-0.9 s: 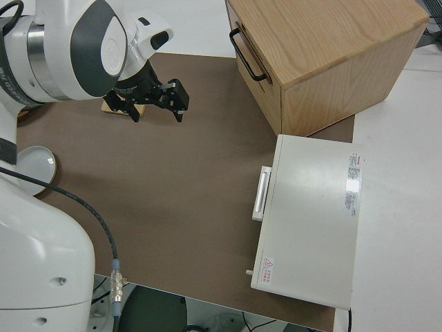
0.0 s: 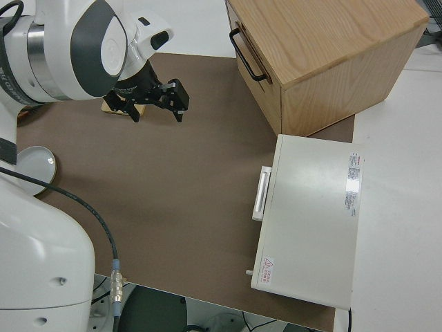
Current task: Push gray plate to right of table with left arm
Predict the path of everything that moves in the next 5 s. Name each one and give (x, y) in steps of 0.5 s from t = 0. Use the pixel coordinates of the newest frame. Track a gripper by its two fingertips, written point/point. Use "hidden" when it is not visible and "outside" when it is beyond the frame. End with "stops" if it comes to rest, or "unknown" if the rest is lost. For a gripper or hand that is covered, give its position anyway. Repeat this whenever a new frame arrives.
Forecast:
gray plate: (32, 172) (32, 172) (32, 172) (32, 172) (32, 172) (32, 172) (32, 172) (32, 172) (38, 172) (59, 174) (88, 178)
left gripper: outside outside outside outside outside (17, 167)/(7, 173) (17, 168)/(9, 172) (17, 168)/(12, 172) (21, 168)/(18, 172) (41, 171)/(38, 175) (69, 175)/(67, 180)

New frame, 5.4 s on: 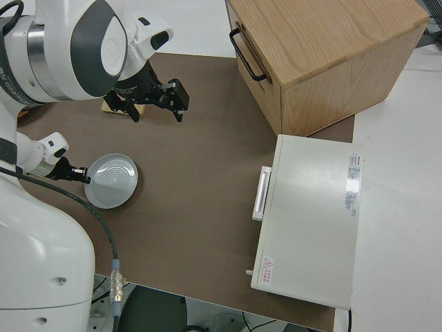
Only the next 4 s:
gray plate: (111, 181) (130, 186) (148, 190) (151, 191) stops
left gripper: (91, 179)/(89, 183) (109, 185)/(107, 189) (125, 190)/(122, 194) (129, 190)/(115, 194) (130, 189)/(108, 192) (122, 183)/(96, 185) outside outside outside

